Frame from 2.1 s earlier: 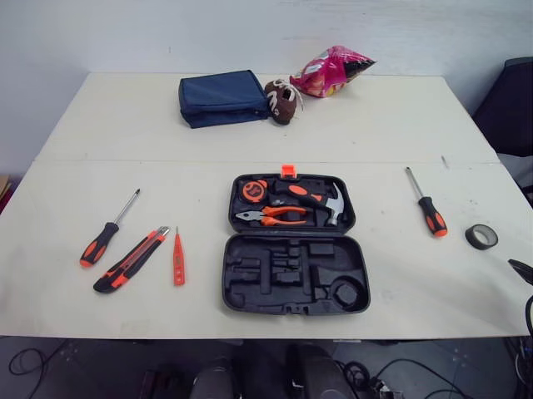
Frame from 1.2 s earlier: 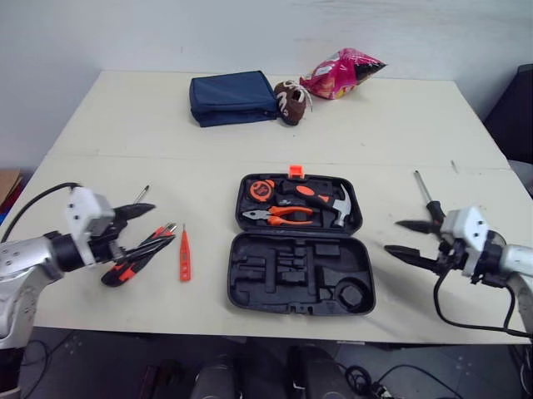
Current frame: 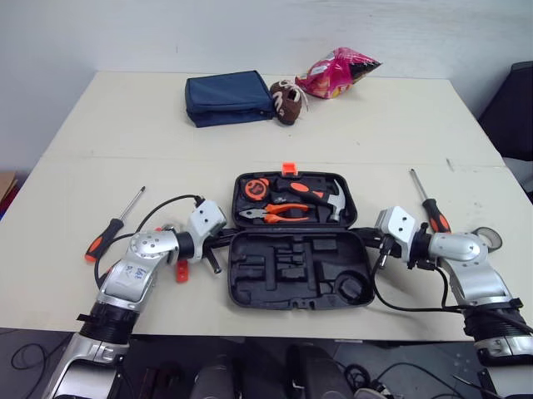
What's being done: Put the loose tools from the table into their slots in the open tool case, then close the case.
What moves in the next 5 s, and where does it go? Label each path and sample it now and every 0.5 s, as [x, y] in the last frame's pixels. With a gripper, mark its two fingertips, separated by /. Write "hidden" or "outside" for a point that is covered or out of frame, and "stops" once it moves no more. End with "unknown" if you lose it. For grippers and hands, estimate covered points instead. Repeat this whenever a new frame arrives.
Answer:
black and orange screwdriver: [113, 228] [112, 228] [110, 230] [107, 231] [110, 229] [123, 220] [185, 198] [297, 238] [293, 239] [288, 241] [285, 242]
left gripper: [242, 231]/[242, 234] [128, 228]/[135, 236] [0, 230]/[21, 244] [20, 236]/[54, 248] [95, 235]/[119, 246] [119, 222]/[128, 229] [183, 199]/[186, 210] [282, 238]/[284, 247] [286, 237]/[289, 248] [291, 236]/[294, 249] [295, 235]/[299, 249]
right gripper: [346, 229]/[346, 233] [430, 238]/[422, 253] [516, 240]/[495, 271] [427, 205]/[401, 244] [354, 222]/[342, 277] [358, 221]/[347, 274] [377, 212]/[368, 264] [378, 218]/[369, 267] [377, 216]/[366, 265] [376, 214]/[364, 263] [376, 213]/[364, 262]

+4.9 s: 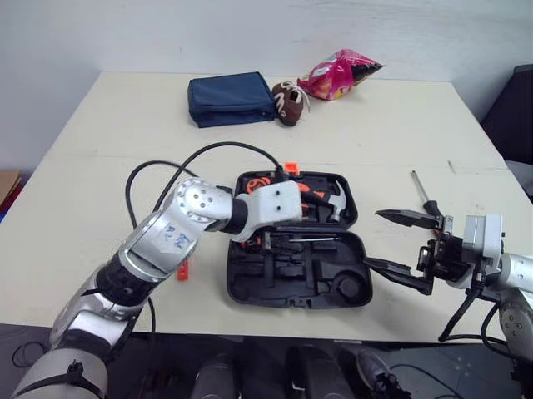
black and orange screwdriver: [431, 208] [433, 209] [436, 211] [441, 213] [431, 208] [427, 207] [425, 206] [425, 206] [429, 207] [407, 217] [340, 239]
black and orange utility knife: [137, 255] [139, 254] [141, 253] [147, 251] [136, 257] [133, 260] stops
left gripper: [295, 235]/[298, 249] [298, 236]/[300, 246] [300, 237]/[302, 242] [306, 236]/[306, 239] [178, 190]/[192, 210] [46, 199]/[83, 221] [106, 191]/[135, 221] [215, 212]/[228, 256] [255, 216]/[264, 266] [242, 216]/[253, 268] [221, 229]/[229, 280]
right gripper: [375, 212]/[362, 261] [383, 219]/[369, 264] [391, 225]/[375, 267] [404, 228]/[383, 267] [509, 241]/[466, 268] outside [490, 241]/[483, 246] [449, 222]/[437, 228] [437, 214]/[423, 220] [415, 221]/[403, 228] [349, 238]/[343, 249]

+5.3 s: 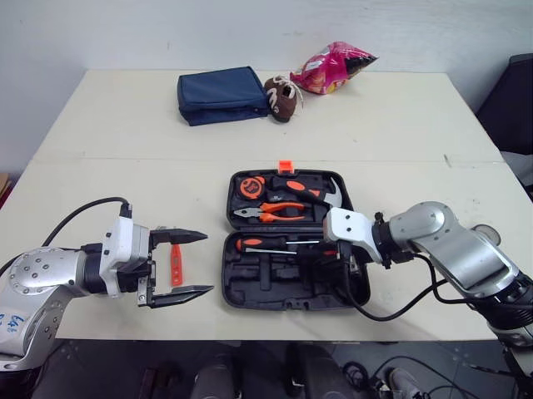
black and orange screwdriver: [281, 244] [283, 243] [285, 243] [284, 243] [283, 243] [283, 243] [282, 243] [281, 244] [283, 245] [279, 245] [269, 246]
black and orange screwdriver: [301, 253] [304, 252] [307, 250] [309, 249] [310, 251] [311, 254] [309, 254] [307, 255] [308, 256] [303, 256] [293, 255]
orange voltage tester pen: [176, 259] [178, 257] [180, 256] [179, 257] [178, 257] [178, 257] [177, 257] [176, 259] [178, 258] [174, 261] [163, 267]
black and orange utility knife: [129, 260] [132, 259] [133, 258] [132, 258] [132, 259] [132, 259] [130, 259] [130, 260] [132, 260] [126, 264] [114, 272]
black plastic tool case: [292, 239] [295, 239] [297, 239] [296, 239] [295, 239] [295, 239] [293, 239] [292, 240] [295, 242] [290, 242] [280, 242]
left gripper: [208, 236]/[214, 288] [209, 237]/[216, 287] [211, 238]/[218, 287] [212, 240]/[219, 289] [212, 239]/[219, 288] [212, 236]/[219, 285] [215, 237]/[221, 285] [216, 235]/[224, 284] [152, 222]/[169, 263] outside outside
right gripper: [310, 249]/[306, 261] [312, 248]/[309, 261] [314, 245]/[311, 258] [315, 244]/[312, 258] [313, 241]/[310, 258] [306, 234]/[303, 256] [302, 246]/[301, 256] [299, 253]/[298, 257] [357, 233]/[354, 244] outside outside

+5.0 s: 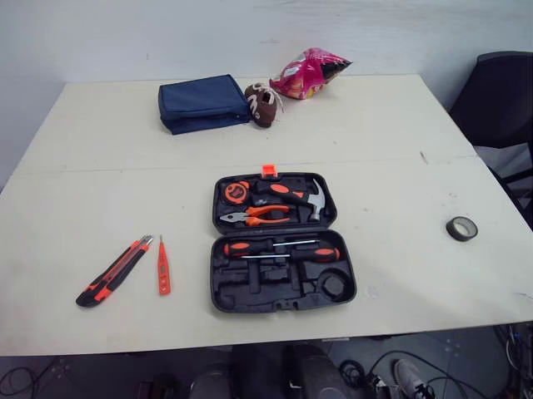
black and orange screwdriver: [269, 246] [274, 246] [280, 245] stops
orange voltage tester pen: [163, 267] [169, 263] [175, 259] [176, 259] [173, 258] [186, 258] [229, 262] [263, 265] stops
black and orange utility knife: [114, 272] [121, 267] [128, 261] [130, 260] [129, 261] stops
black plastic tool case: [280, 242] [285, 242] [290, 242] stops
left gripper: outside outside [155, 248]/[194, 254] [158, 255]/[195, 257] [162, 260]/[188, 260] [181, 260]/[190, 263] [222, 260]/[227, 269] [254, 261]/[257, 273] [255, 260]/[257, 271] [257, 259]/[258, 271] [260, 255]/[259, 271]
right gripper: outside outside [374, 211]/[366, 257] [369, 213]/[362, 258] [363, 217]/[356, 265] [363, 226]/[356, 277] [373, 234]/[368, 284] [382, 242]/[379, 290] [383, 243]/[379, 291] [376, 235]/[371, 284] [372, 234]/[367, 281]

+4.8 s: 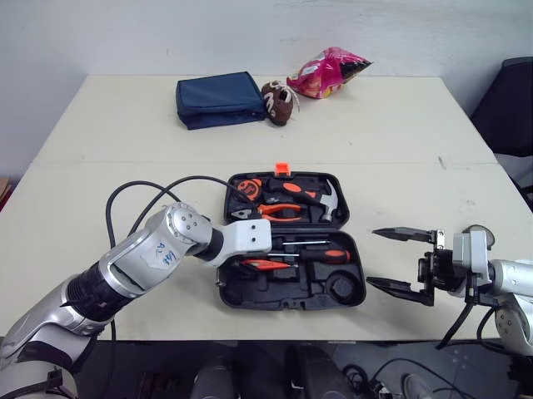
black and orange utility knife: [126, 262] [126, 262] [131, 259] [130, 260] [128, 261] [126, 263] [120, 267] [122, 266] [124, 264] [127, 262] [155, 261]
left gripper: [259, 259]/[259, 271] [261, 249]/[260, 272] [261, 259]/[261, 262] [201, 236]/[212, 249] [140, 214]/[163, 236] [78, 204]/[109, 233] [13, 245]/[37, 265] [63, 253]/[96, 274] [99, 254]/[126, 271] [123, 256]/[141, 267] [156, 255]/[168, 269]
right gripper: [371, 231]/[366, 279] [374, 238]/[369, 284] [374, 235]/[367, 282] [431, 242]/[419, 284] [488, 248]/[470, 286] [531, 254]/[511, 288] outside [456, 223]/[426, 258] [414, 225]/[392, 267] [363, 228]/[348, 278] [370, 231]/[356, 280]

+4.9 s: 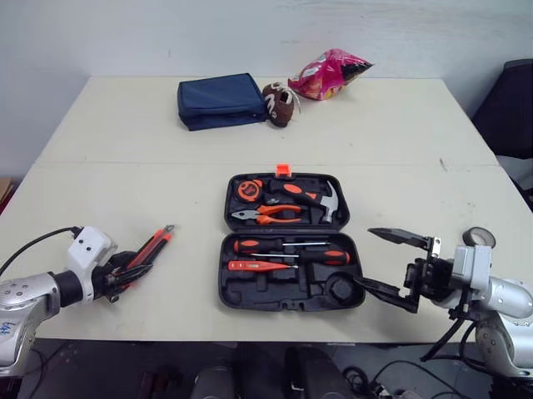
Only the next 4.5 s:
black and orange utility knife: [137, 259] [228, 267] [274, 288] [278, 289] [282, 291] [284, 293] [284, 292] [282, 292] stops
left gripper: [137, 254]/[152, 266] [228, 259]/[232, 283] [266, 282]/[268, 299] [282, 278]/[282, 298] [297, 274]/[297, 298] [301, 281]/[300, 285] [297, 289]/[297, 293] [234, 269]/[244, 278] [156, 242]/[178, 257] [77, 215]/[112, 237]
right gripper: [367, 230]/[352, 278] [381, 236]/[372, 284] [381, 244]/[372, 291] [382, 242]/[373, 290] [384, 240]/[373, 288] [381, 230]/[368, 279] [383, 224]/[369, 273] outside outside outside

